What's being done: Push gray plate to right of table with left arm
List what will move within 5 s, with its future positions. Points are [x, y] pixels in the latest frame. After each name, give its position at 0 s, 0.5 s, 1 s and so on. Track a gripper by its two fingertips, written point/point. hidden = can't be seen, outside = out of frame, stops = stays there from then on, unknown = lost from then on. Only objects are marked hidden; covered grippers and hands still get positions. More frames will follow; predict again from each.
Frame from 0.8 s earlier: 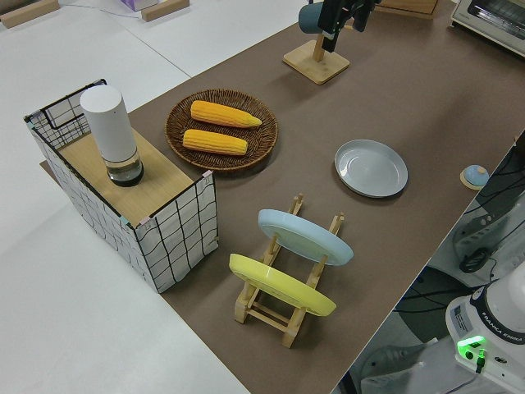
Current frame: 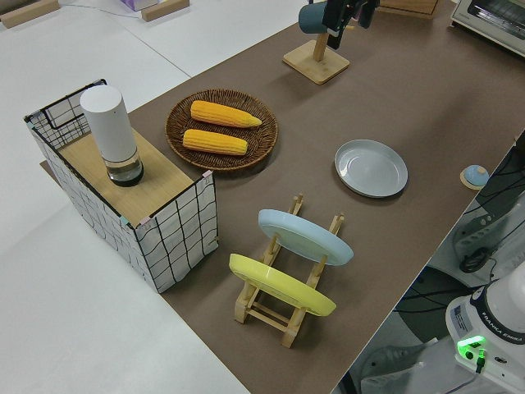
black robot gripper: [332, 47]/[363, 26] [335, 52]/[366, 31] [332, 71]/[362, 50] [327, 98]/[356, 76] [322, 125]/[349, 103] [327, 156]/[353, 134] [331, 184]/[356, 162] [333, 190]/[358, 169] [337, 189]/[354, 175] [342, 186]/[348, 180] [343, 184]/[347, 180]

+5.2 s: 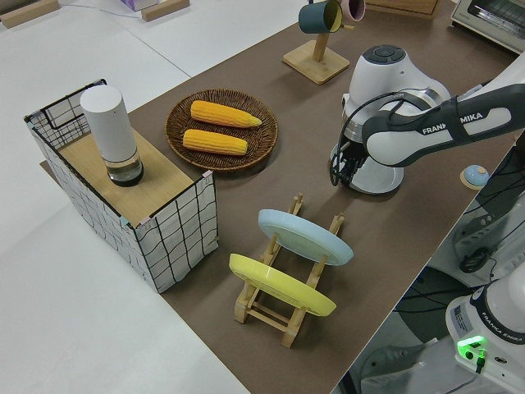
gray plate: [367, 165] [385, 144] [403, 123] [419, 104] [429, 96] [438, 87] stops
black robot gripper: [343, 184]/[347, 180] [365, 163]/[368, 159] [387, 142]/[390, 138] [407, 123]/[409, 119] [418, 116]/[420, 112] [428, 109]/[431, 105] [431, 106]/[436, 98] [431, 103]/[440, 90] [431, 101]/[443, 83] [413, 99]/[428, 80] [391, 97]/[410, 78]

